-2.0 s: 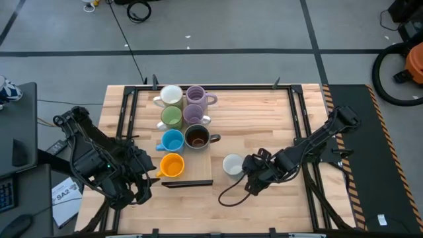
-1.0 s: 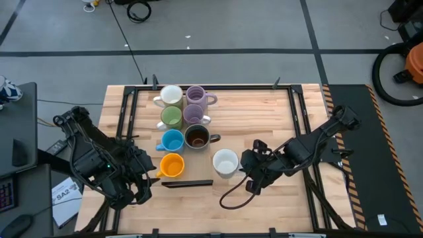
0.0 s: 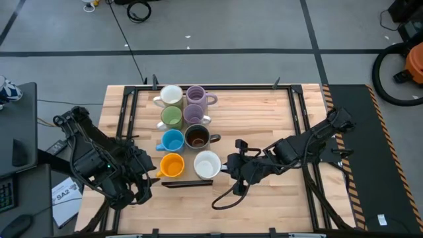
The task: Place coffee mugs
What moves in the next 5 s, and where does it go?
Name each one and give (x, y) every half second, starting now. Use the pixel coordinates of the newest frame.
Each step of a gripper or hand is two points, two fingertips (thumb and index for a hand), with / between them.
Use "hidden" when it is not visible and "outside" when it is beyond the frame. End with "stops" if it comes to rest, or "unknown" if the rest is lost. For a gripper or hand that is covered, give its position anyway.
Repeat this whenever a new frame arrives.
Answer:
white mug: (210, 165) (204, 166) (200, 167) stops
robot's right gripper: (221, 170)/(221, 167) (215, 170)/(216, 167) (212, 173)/(213, 169) (211, 174)/(211, 170) (211, 176)/(211, 170) (213, 175)/(213, 167) (232, 160)/(231, 153) (282, 133)/(280, 126) (284, 138)/(281, 131) (267, 146)/(265, 139) (275, 141)/(272, 134)

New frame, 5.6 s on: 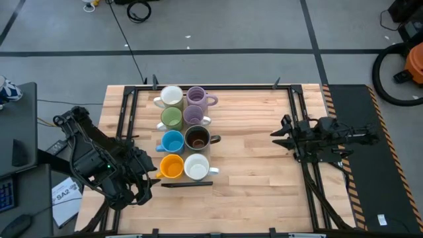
robot's left gripper: (157, 170)/(160, 180) (157, 170)/(160, 180) (159, 172)/(162, 183) (171, 164)/(172, 177) (170, 139)/(166, 153) (148, 131)/(143, 144) (138, 134)/(132, 146) (139, 140)/(133, 151) (146, 143)/(141, 154) (152, 145)/(149, 157) (157, 139)/(155, 150)

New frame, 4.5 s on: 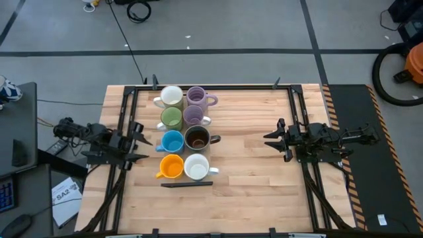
black computer mouse: (17, 227) (17, 227) (17, 227) (17, 227) (17, 227) (17, 227) (17, 227) (17, 227) (18, 227) (23, 229) (29, 230)
robot's left gripper: (152, 145)/(149, 157) (157, 139)/(155, 150) (159, 132)/(158, 142) (162, 129)/(161, 139) (163, 131)/(163, 140) stops

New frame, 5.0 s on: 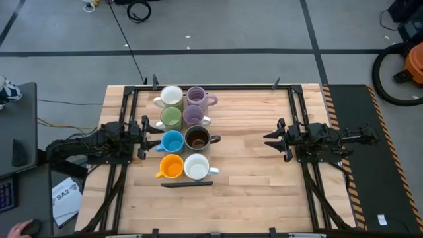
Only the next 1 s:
human hand: (19, 224)/(32, 220) (16, 233)/(29, 228) (15, 236)/(24, 232)

